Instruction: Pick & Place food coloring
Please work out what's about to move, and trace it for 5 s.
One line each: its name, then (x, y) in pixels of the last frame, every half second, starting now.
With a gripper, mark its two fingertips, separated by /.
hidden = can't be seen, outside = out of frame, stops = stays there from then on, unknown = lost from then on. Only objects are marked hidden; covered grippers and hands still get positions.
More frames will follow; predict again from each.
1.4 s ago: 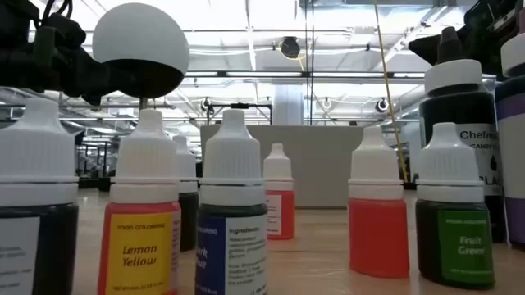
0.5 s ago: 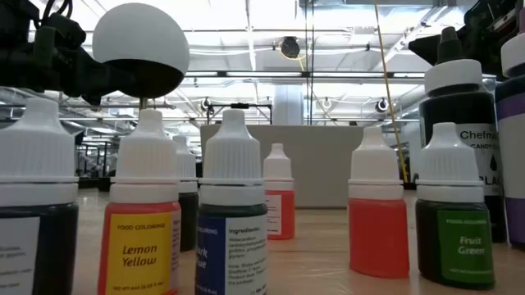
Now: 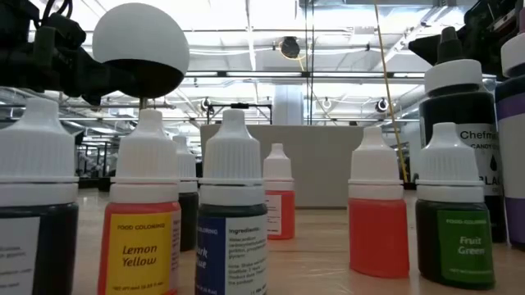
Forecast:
robot's left gripper: (137, 81)/(135, 79) (137, 81)/(135, 79) (137, 81)/(135, 79) (137, 81)/(135, 79) (137, 81)/(135, 79) (137, 81)/(135, 79) (137, 81)/(135, 79) (137, 81)/(135, 79) (137, 81)/(135, 79) (137, 76)/(135, 73) (137, 70)/(136, 68)
robot's right gripper: (411, 52)/(411, 52) (411, 52)/(411, 52) (411, 52)/(411, 52) (411, 52)/(411, 52) (411, 52)/(411, 52) (411, 52)/(411, 52) (412, 50)/(412, 50) (418, 19)/(418, 19) (393, 20)/(393, 20) (401, 4)/(401, 4) (407, 11)/(407, 11)

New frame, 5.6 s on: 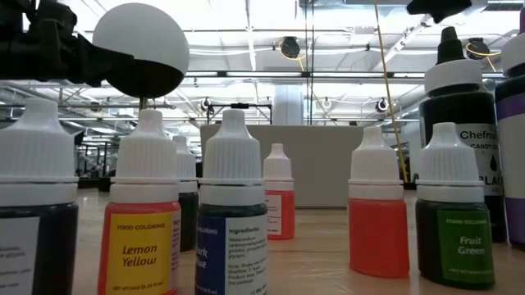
robot's left gripper: (138, 63)/(136, 61) (139, 68)/(137, 66) (139, 70)/(138, 69) (139, 71)/(138, 69) (139, 71)/(138, 69) (139, 69)/(138, 68) (139, 66)/(138, 64) (139, 66)/(138, 65) (139, 66)/(138, 65) (139, 68)/(138, 67) (138, 75)/(139, 75)
robot's right gripper: outside/(408, 5) (478, 12)/(442, 36) outside outside outside outside outside outside outside outside outside

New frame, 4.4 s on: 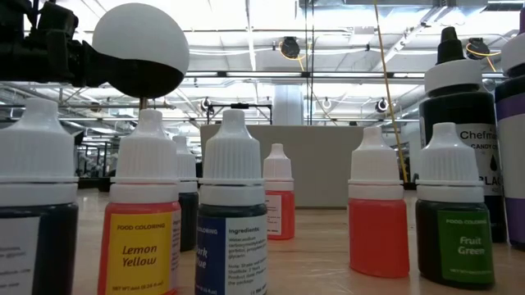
small blue-tipped food coloring bottle: hidden hidden (383, 52) (365, 59) (328, 58) (278, 62) (245, 79) (235, 93) hidden hidden hidden
robot's right gripper: outside outside (387, 3)/(386, 9) (355, 27)/(355, 33) (327, 18)/(327, 24) (273, 33)/(275, 39) (235, 57)/(239, 62) (234, 77)/(238, 82) (230, 107)/(235, 111) (226, 133)/(231, 135) (226, 134)/(232, 136)

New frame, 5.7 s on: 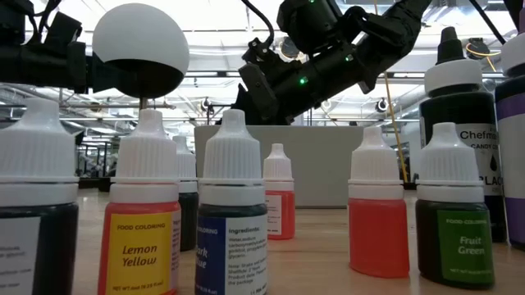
robot's left gripper: (138, 79)/(139, 78) (138, 79)/(139, 78) (138, 64)/(137, 65) (138, 59)/(137, 59) (137, 50)/(136, 49) (134, 37)/(133, 36) (138, 67)/(137, 65) (139, 69)/(137, 67) (138, 67)/(137, 65) (138, 62)/(137, 60) (138, 62)/(137, 60)
robot's right gripper: (223, 124)/(233, 128) (227, 70)/(236, 78) outside outside outside outside outside outside outside/(489, 53) outside/(484, 83) outside/(501, 93)

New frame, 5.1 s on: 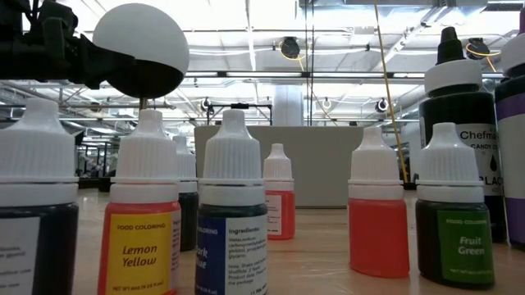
green-tipped food coloring bottle: hidden hidden (512, 48) (458, 60) (407, 69) (373, 68) (355, 60) (324, 54) (269, 61) (233, 79) (227, 110)
robot's right gripper: outside/(502, 93) outside/(503, 91) (520, 17)/(490, 35) (457, 7)/(442, 19) (390, 37)/(388, 43) (365, 37)/(365, 41) (360, 27)/(359, 33) (322, 21)/(322, 29) (259, 13)/(264, 20) (231, 58)/(238, 64) (229, 72)/(237, 78)

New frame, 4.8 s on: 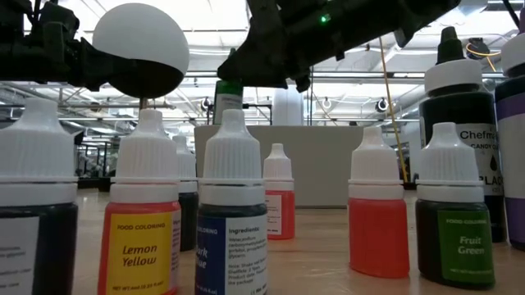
green-tipped food coloring bottle: (229, 100) (224, 125) (226, 134) (227, 141) (217, 147) stops
robot's left gripper: (138, 67)/(137, 65) (138, 67)/(137, 65) (139, 68)/(137, 66) (139, 71)/(137, 70) (139, 71)/(138, 70) (139, 71)/(138, 70) (139, 71)/(138, 70) (139, 73)/(138, 72) (138, 80)/(137, 80) (138, 56)/(137, 55) (138, 59)/(137, 57)
robot's right gripper: (230, 70)/(237, 76) (225, 98)/(233, 102) (228, 107)/(236, 110) (227, 116)/(235, 119) (220, 127)/(230, 130) (217, 116)/(232, 120) (234, 36)/(245, 45) (313, 27)/(314, 30) (367, 60)/(367, 60) (375, 75)/(375, 75) (374, 83)/(374, 83)

